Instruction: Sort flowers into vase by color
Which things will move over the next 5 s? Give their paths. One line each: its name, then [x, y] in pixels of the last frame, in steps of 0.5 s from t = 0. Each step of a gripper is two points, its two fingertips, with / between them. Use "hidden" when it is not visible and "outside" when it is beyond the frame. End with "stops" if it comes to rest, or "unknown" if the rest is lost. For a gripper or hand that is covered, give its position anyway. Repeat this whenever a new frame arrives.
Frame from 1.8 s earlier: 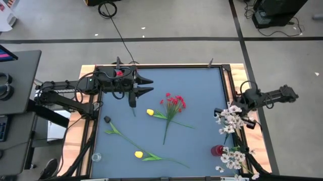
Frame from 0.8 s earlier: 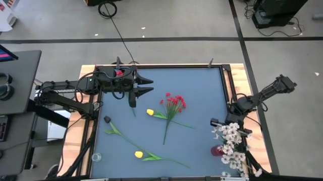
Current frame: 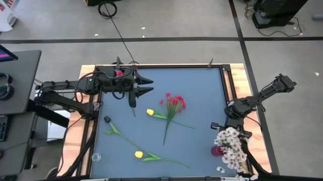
white blossom branch: [229, 140] [232, 137] [235, 135] [235, 134] [239, 132] [240, 131] [241, 131] [242, 131] [243, 132] [240, 130] [235, 127]
white blossom branch: [234, 161] [232, 161] [231, 160] [231, 160] [230, 160] [229, 159] stops
robot's right gripper: [230, 149]/[224, 147] [237, 148]/[226, 145] [233, 148]/[228, 146] [235, 147]/[228, 145] [248, 140]/[235, 137] [243, 138]/[233, 135] [238, 140]/[237, 140] [243, 141]/[231, 138] [260, 133]/[246, 129] [265, 134]/[255, 130] [242, 119]/[235, 112]

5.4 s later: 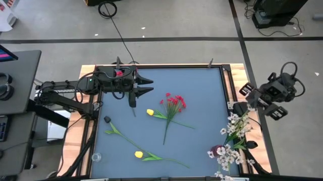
robot's left gripper: [153, 82]/[154, 89] [153, 82]/[154, 89] [153, 82]/[154, 89] [153, 82]/[154, 88] [151, 84]/[151, 90] [121, 84]/[125, 86] [117, 109]/[121, 109] [117, 135]/[121, 135] [118, 139]/[122, 139] [120, 137]/[125, 136] [121, 137]/[126, 136]
robot's right gripper: [261, 115]/[251, 108] [228, 105]/[221, 97] [194, 99]/[192, 91] [190, 87]/[190, 81] [192, 81]/[192, 76] [191, 80]/[192, 77] [191, 83]/[193, 80] [192, 85]/[194, 83] [192, 86]/[194, 84] stops

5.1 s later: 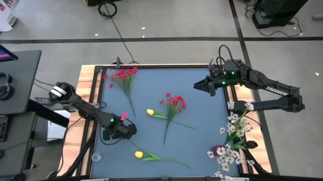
black tulip: [123, 136] [124, 133] [126, 130] [127, 128] [127, 127] [124, 125] [123, 120] [137, 110] [164, 96] [168, 97] [168, 95]
robot's left gripper: [121, 136]/[126, 135] [120, 134]/[124, 133] [122, 127]/[126, 126] [128, 130]/[132, 131] [126, 123]/[127, 127] [122, 124]/[122, 128] [124, 122]/[124, 122] [144, 101]/[144, 101] [166, 94]/[166, 94] [170, 94]/[169, 94] [170, 92]/[170, 92]
robot's right gripper: [193, 88]/[194, 85] [194, 86]/[195, 84] [194, 86]/[195, 84] [194, 86]/[195, 84] [194, 86]/[195, 84] [194, 85]/[195, 84] [194, 86]/[195, 84] [192, 86]/[193, 85] [182, 96]/[181, 95] [173, 99]/[171, 98] [167, 102]/[165, 102]

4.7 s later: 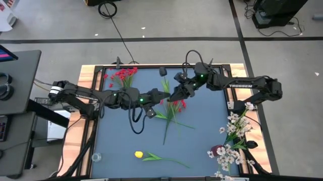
white blossom branch: [236, 127] [236, 127] [236, 127] [236, 127] [236, 127] [236, 127] [237, 127] [242, 131] [245, 134] [245, 136] [245, 137]
black tulip: [169, 98] [168, 94] [167, 85] [181, 77] [191, 73] [196, 83] [209, 101] [221, 119] [225, 128] [226, 131] [226, 133]
robot's left gripper: [170, 94]/[170, 94] [170, 91]/[170, 91] [169, 85]/[169, 88] [152, 75]/[154, 82] [138, 81]/[138, 87] stops
robot's right gripper: [169, 101]/[167, 101] [166, 100]/[166, 100] [165, 94]/[165, 93] [178, 75]/[178, 75] [185, 78]/[185, 78] [191, 84]/[191, 84] [205, 110]/[205, 110] [216, 127]/[216, 126] [222, 138]/[222, 138] [224, 141]/[224, 141] [225, 146]/[224, 146]

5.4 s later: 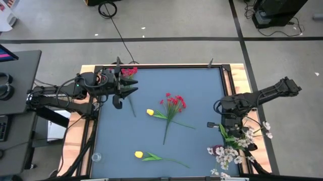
white blossom branch: [227, 158] [226, 156] [224, 153] stops
black tulip: [227, 135] [226, 136] [226, 138] [226, 139] stops
robot's right gripper: [227, 147]/[226, 146] [226, 147]/[225, 147] [225, 148]/[224, 148] [226, 149]/[221, 147] [229, 147]/[220, 144] [230, 140]/[222, 136] [214, 116]/[210, 109] [196, 93]/[196, 87] [168, 94]/[171, 92] [172, 108]/[177, 108] [167, 115]/[174, 115]

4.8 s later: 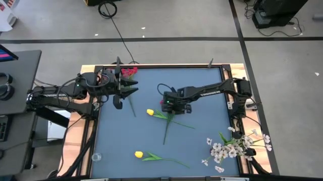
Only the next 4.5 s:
red flower bunch: [172, 113] [174, 115] [174, 114] [154, 104] [142, 102] [125, 109] [110, 114] [108, 110] [110, 94] [111, 86]
robot's left gripper: [138, 83]/[138, 89] [139, 85]/[139, 91] [138, 83]/[139, 89] [129, 78]/[131, 83] [112, 82]/[113, 86] [110, 88]/[110, 93] [105, 93]/[105, 97] [105, 94]/[104, 98] [115, 98]/[114, 103] [110, 95]/[108, 101]
robot's right gripper: [170, 114]/[176, 115] [168, 114]/[178, 115] [174, 114]/[177, 115] [153, 105]/[153, 105] [139, 107]/[139, 107] [123, 113]/[123, 113] [106, 124]/[106, 123] [105, 115]/[106, 115] [107, 98]/[108, 98] [109, 89]/[109, 88]

